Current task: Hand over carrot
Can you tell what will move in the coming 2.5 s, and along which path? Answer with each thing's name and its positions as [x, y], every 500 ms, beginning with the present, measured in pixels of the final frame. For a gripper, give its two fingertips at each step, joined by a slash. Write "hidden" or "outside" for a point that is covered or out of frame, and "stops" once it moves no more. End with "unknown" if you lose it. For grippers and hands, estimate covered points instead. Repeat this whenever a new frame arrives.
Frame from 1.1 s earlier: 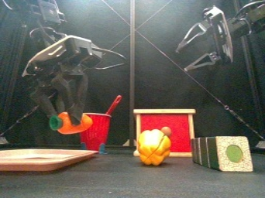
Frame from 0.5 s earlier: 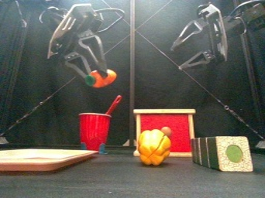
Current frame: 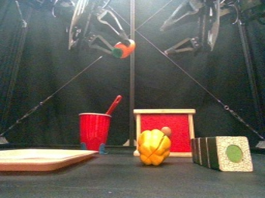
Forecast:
orange toy carrot: [124, 49] [137, 43] [147, 38] [149, 36] [149, 36] [148, 39]
left gripper: [128, 45]/[116, 54] [142, 38]/[130, 48] [153, 33]/[141, 44] [156, 31]/[142, 43] [156, 32]/[142, 43] [154, 34]/[141, 44]
right gripper: [161, 30]/[165, 52] [151, 25]/[158, 47] [147, 22]/[154, 45] [147, 20]/[154, 45] [147, 20]/[153, 43] [148, 23]/[153, 40]

